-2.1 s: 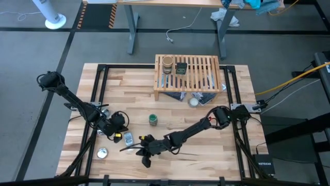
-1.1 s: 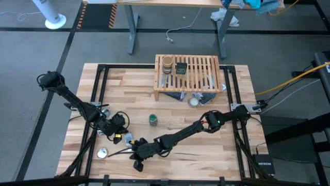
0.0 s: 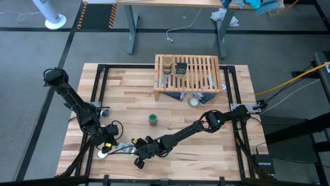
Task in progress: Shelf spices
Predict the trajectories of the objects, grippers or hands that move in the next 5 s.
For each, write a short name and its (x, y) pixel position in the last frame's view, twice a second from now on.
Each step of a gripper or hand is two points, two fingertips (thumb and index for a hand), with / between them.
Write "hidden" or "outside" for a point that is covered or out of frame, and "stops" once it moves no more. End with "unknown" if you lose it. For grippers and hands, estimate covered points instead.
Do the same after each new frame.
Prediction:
robot's left gripper: (119, 146)/(119, 146) (118, 149)/(118, 149) (118, 151)/(118, 151) (118, 153)/(118, 153) (118, 154)/(118, 154) (118, 153)/(118, 153) (119, 151)/(119, 151) (119, 152)/(119, 152) (120, 151)/(120, 151) (121, 151)/(121, 151) (123, 154)/(123, 154)
robot's right gripper: (134, 150)/(134, 150) (133, 139)/(133, 139) (133, 138)/(133, 138) (131, 138)/(131, 138) (129, 139)/(129, 139) (125, 142)/(125, 142) (124, 145)/(124, 145) (123, 142)/(123, 142) (127, 137)/(127, 137) (139, 147)/(139, 147) (137, 146)/(137, 146)

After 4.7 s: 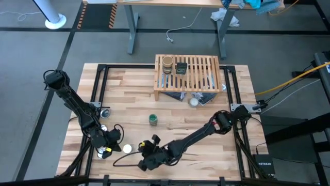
white-capped spice jar: (129, 151) (129, 151) (129, 151) (130, 150) (132, 146) (133, 144) (133, 143) stops
robot's left gripper: (121, 151)/(121, 151) (124, 155)/(124, 155) (125, 155)/(125, 155) (128, 153)/(128, 153) (132, 151)/(132, 151) (132, 150)/(132, 150) (133, 147)/(133, 147) stops
robot's right gripper: (138, 149)/(138, 149) (137, 145)/(137, 145) (136, 147)/(136, 147) (134, 145)/(134, 145) (134, 140)/(134, 140) (133, 138)/(133, 138) (133, 136)/(133, 136) (132, 134)/(132, 134) stops

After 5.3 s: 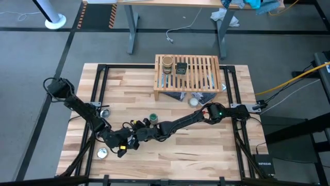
white-capped spice jar: (133, 140) (133, 139) (133, 137) (133, 136) (133, 134) (133, 133) (133, 131) stops
robot's left gripper: (134, 148)/(134, 148) (134, 147)/(134, 147) (135, 146)/(135, 146) (135, 144)/(135, 144) (135, 143)/(135, 143) (136, 140)/(136, 140) (136, 139)/(136, 139) (135, 139)/(135, 139) (135, 139)/(135, 139) (135, 138)/(135, 138) (132, 139)/(132, 139)
robot's right gripper: (130, 132)/(130, 132) (130, 131)/(130, 131) (130, 129)/(130, 129) (130, 128)/(130, 128) (131, 126)/(131, 126) (130, 123)/(130, 123) stops

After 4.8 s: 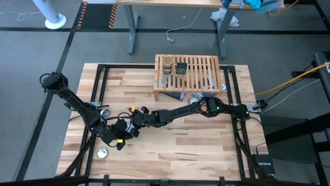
robot's left gripper: (133, 137)/(133, 137) (130, 141)/(130, 141) (126, 137)/(126, 137) (126, 129)/(126, 129) (131, 111)/(131, 114) (131, 87)/(134, 94) (131, 74)/(134, 81) (141, 68)/(143, 74) (152, 65)/(153, 71) stops
robot's right gripper: (130, 123)/(131, 122) (130, 121)/(130, 120) (128, 114)/(128, 113) (131, 98)/(132, 97) (142, 94)/(143, 93) (147, 96)/(150, 89) (160, 86)/(163, 78) (184, 75)/(189, 69) (189, 75)/(194, 68) (181, 84)/(185, 78) (171, 86)/(174, 80)

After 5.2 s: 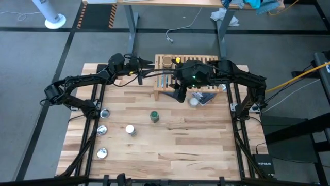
human hand: outside outside outside outside outside outside (133, 184)/(133, 180) (137, 183)/(137, 179) (141, 182)/(141, 177) (146, 180)/(145, 175) (149, 180)/(148, 174)
robot's left gripper: (152, 63)/(154, 69) (152, 63)/(154, 69) (152, 63)/(154, 69) (152, 63)/(154, 69) (152, 64)/(153, 70) (158, 64)/(159, 70) (159, 64)/(160, 70) (159, 62)/(160, 71) (162, 61)/(163, 73) (169, 61)/(168, 73) (171, 61)/(171, 72)
robot's right gripper: (170, 85)/(173, 78) (189, 83)/(191, 76) (215, 83)/(216, 76) (206, 92)/(209, 86) (204, 93)/(207, 87) (203, 96)/(206, 90) stops

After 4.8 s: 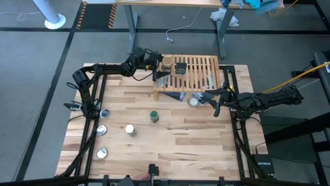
tan-lidded spice jar: (168, 65) (168, 65) (166, 65) (157, 66) (147, 70) (135, 85) (132, 98) (131, 102) (134, 105) stops
robot's left gripper: (171, 61)/(170, 73) (171, 63)/(171, 72) (171, 63)/(171, 70) (162, 60)/(164, 68) (146, 67)/(148, 76) (136, 84)/(139, 91) (135, 95)/(138, 102) (134, 100)/(137, 107) (136, 103)/(140, 110) (139, 104)/(142, 111) (139, 102)/(144, 111)

